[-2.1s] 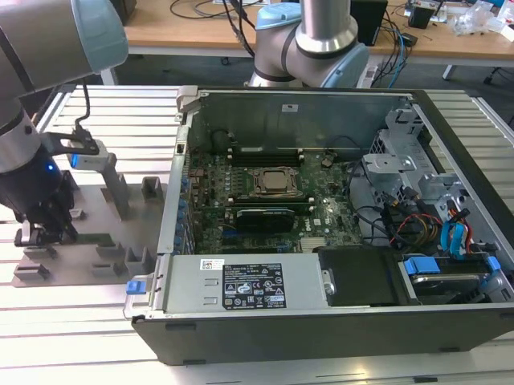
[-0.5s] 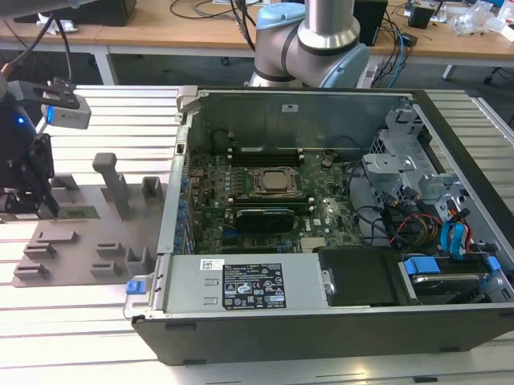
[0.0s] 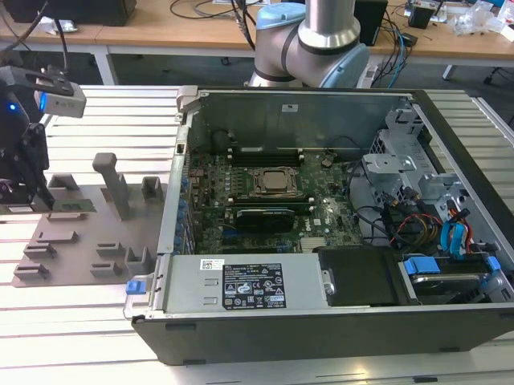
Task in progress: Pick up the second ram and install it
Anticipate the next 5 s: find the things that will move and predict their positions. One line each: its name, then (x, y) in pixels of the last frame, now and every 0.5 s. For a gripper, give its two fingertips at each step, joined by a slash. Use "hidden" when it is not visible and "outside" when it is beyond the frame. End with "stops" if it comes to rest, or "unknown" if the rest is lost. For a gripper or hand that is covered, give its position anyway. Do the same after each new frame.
green RAM module: (45, 206) (40, 200) (34, 192) (25, 181) (16, 170) (6, 160) (4, 157) (27, 156) (56, 156) (83, 156) (120, 155)
gripper: (50, 206)/(49, 208) (44, 198)/(43, 200) (39, 191)/(38, 193) (33, 182)/(32, 184) (24, 168)/(23, 170) (16, 157)/(15, 159) (14, 154)/(13, 156) (29, 154)/(28, 156) (66, 154)/(65, 156) (94, 154)/(93, 156) (123, 153)/(122, 155)

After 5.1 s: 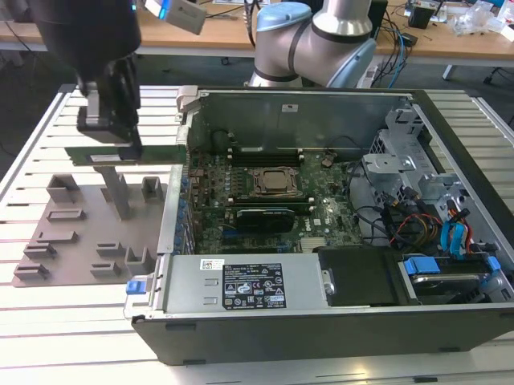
green RAM module: (127, 155) (150, 154) (173, 153) (197, 149) (224, 150) (241, 152) (255, 155) (265, 159) (268, 160) stops
gripper: (133, 153)/(132, 155) (160, 152)/(159, 154) (182, 151)/(182, 153) (202, 147)/(201, 149) (227, 148)/(227, 149) (247, 149)/(247, 151) (261, 153)/(261, 155) (271, 158)/(271, 160) stops

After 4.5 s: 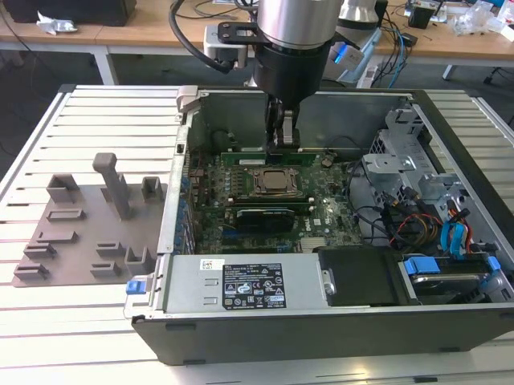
green RAM module: (268, 160) (268, 163) (268, 166) (268, 169) (267, 172) (267, 174) (267, 177) (267, 180) (266, 183) (266, 186) (266, 190)
gripper: (272, 158)/(272, 160) (272, 158)/(272, 160) (272, 163)/(272, 165) (271, 167)/(271, 168) (271, 170)/(271, 172) (271, 172)/(271, 174) (270, 175)/(270, 177) (270, 178)/(270, 180) (270, 180)/(270, 182) (269, 184)/(269, 185) (269, 187)/(269, 189)

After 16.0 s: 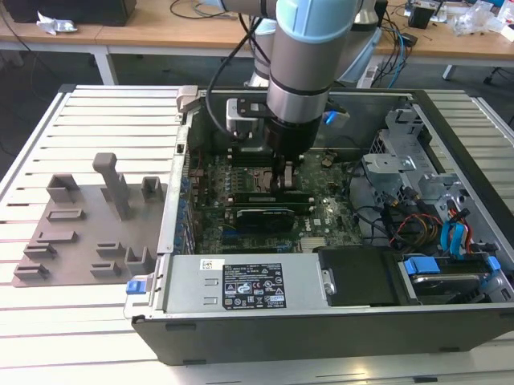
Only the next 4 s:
gripper: (276, 188)/(276, 193) (277, 180)/(277, 181) (277, 180)/(277, 180) (278, 180)/(278, 180) (299, 187)/(299, 187) (300, 194)/(300, 194) (297, 190)/(297, 190) (277, 190)/(277, 190) (255, 192)/(255, 192)

